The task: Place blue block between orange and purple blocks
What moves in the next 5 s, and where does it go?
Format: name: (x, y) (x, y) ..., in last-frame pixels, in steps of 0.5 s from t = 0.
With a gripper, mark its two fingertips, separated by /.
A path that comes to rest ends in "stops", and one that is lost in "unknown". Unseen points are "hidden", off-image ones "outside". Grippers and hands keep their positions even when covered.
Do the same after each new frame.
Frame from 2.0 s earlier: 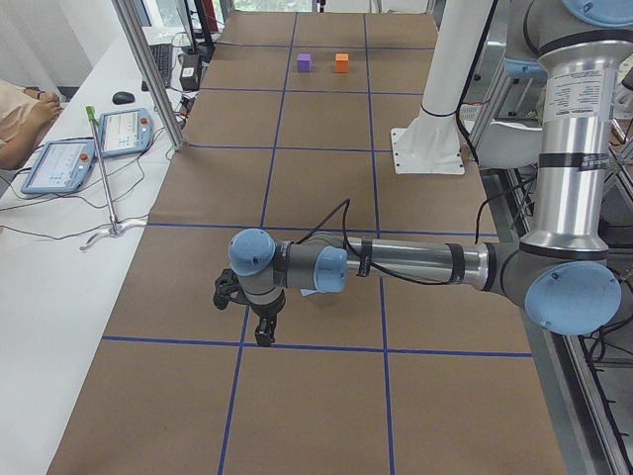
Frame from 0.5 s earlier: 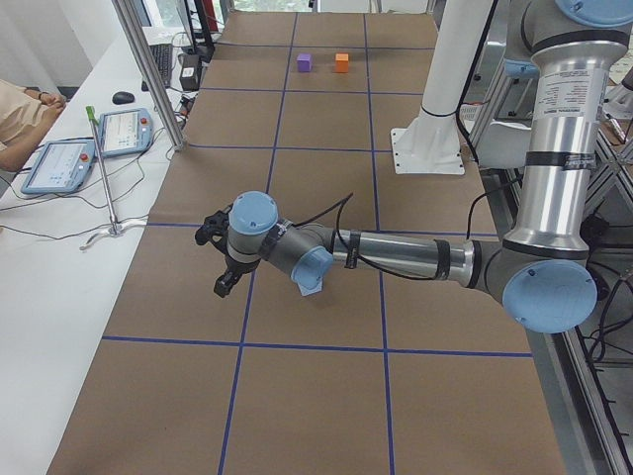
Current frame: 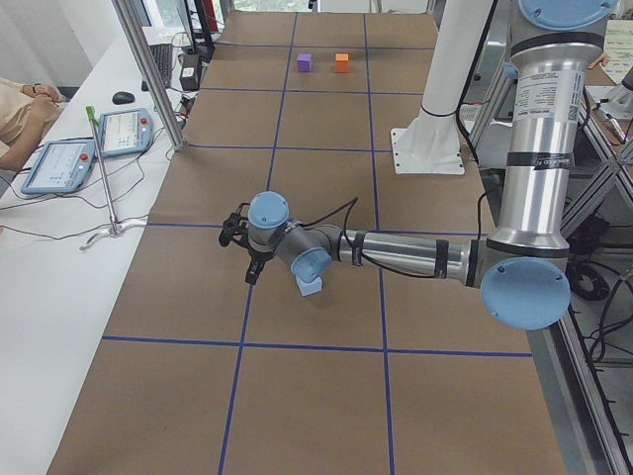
light blue block: (309, 282) (309, 282) (309, 282) (309, 282) (309, 281) (301, 257) (289, 222) (280, 185) (288, 167) (296, 157) (304, 147)
robot's left gripper: (254, 279)/(266, 253) (284, 284)/(283, 256) (309, 284)/(305, 258) (318, 293)/(314, 268) (312, 293)/(310, 271) (308, 289)/(308, 274) (289, 256)/(290, 242) (281, 192)/(284, 181) (292, 160)/(295, 150) (299, 152)/(302, 143) (304, 153)/(307, 142)

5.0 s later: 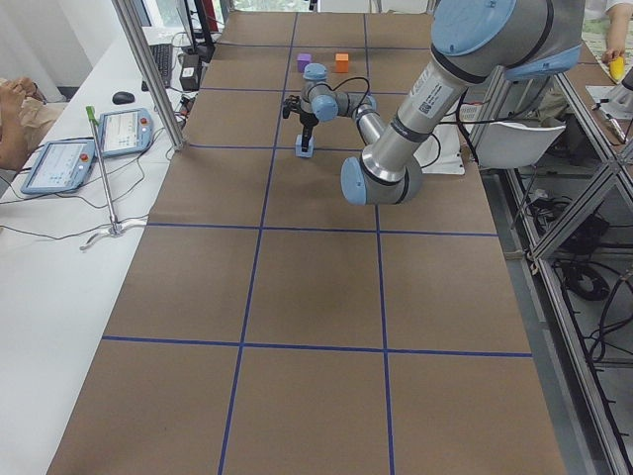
light blue block: (305, 146) (305, 146) (305, 146) (305, 146) (305, 146) (305, 146) (305, 146) (304, 145) (302, 140) (296, 98) (290, 57)
robot's left gripper: (304, 152)/(307, 141) (291, 141)/(297, 127) (248, 159)/(262, 146) (220, 237)/(234, 215) (238, 325)/(249, 291) (258, 344)/(268, 308) (260, 344)/(269, 308) (259, 344)/(268, 307) (258, 344)/(267, 307) (258, 348)/(267, 312) (257, 350)/(266, 313)
robot's right gripper: (312, 16)/(308, 7) (308, 14)/(304, 6) (294, 25)/(294, 20) (291, 64)/(293, 57) (300, 106)/(303, 94) (300, 142)/(303, 128) (303, 151)/(306, 137) (304, 153)/(306, 141) (300, 148)/(302, 140) (284, 105)/(285, 98) (290, 63)/(290, 57)

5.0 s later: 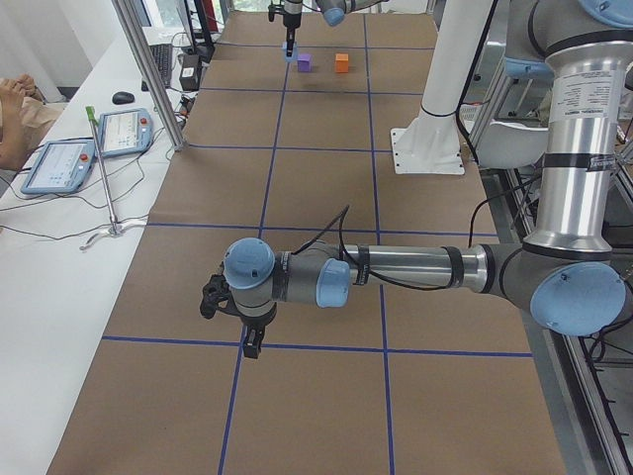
light blue block: (290, 52) (309, 41) (314, 47) (318, 53) (322, 59) stops
robot's right gripper: (292, 61)/(292, 55) (309, 50)/(311, 44) (317, 57)/(319, 52) (321, 64)/(322, 59) (323, 68)/(323, 62) (324, 71)/(324, 65) (324, 72)/(325, 66) (324, 72)/(324, 63) (321, 65)/(321, 56) (318, 41)/(317, 32) (325, 19)/(321, 10)

